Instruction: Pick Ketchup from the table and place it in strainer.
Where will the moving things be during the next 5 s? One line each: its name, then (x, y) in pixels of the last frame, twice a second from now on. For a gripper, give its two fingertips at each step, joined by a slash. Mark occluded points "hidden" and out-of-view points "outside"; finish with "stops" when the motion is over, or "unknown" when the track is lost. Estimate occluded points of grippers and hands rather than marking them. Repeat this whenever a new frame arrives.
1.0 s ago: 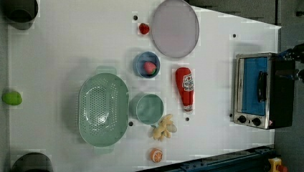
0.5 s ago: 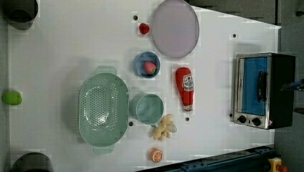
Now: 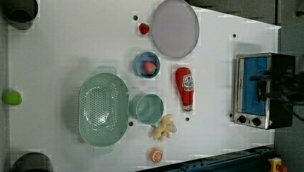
red plush ketchup bottle: (185, 88) (185, 88) (185, 88) (185, 88) (185, 87) (199, 87) (221, 76) (186, 85) (146, 96) (106, 107) (101, 108)
black robot gripper: (250, 79)/(262, 95) (206, 89)/(222, 92) (196, 83)/(211, 85) (183, 87)/(196, 88) (178, 90)/(190, 90) (191, 92)/(203, 93) (210, 82)/(226, 84) (178, 91)/(193, 93) (141, 102)/(156, 103) (105, 113)/(118, 114) (151, 100)/(164, 109)

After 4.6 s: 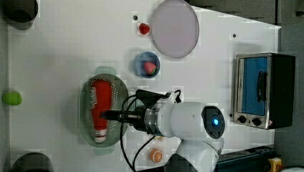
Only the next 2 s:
black robot gripper: (100, 115)/(114, 115) (158, 99)/(170, 108) (216, 83)/(227, 100) (260, 78)/(271, 100) (282, 87)/(294, 110)

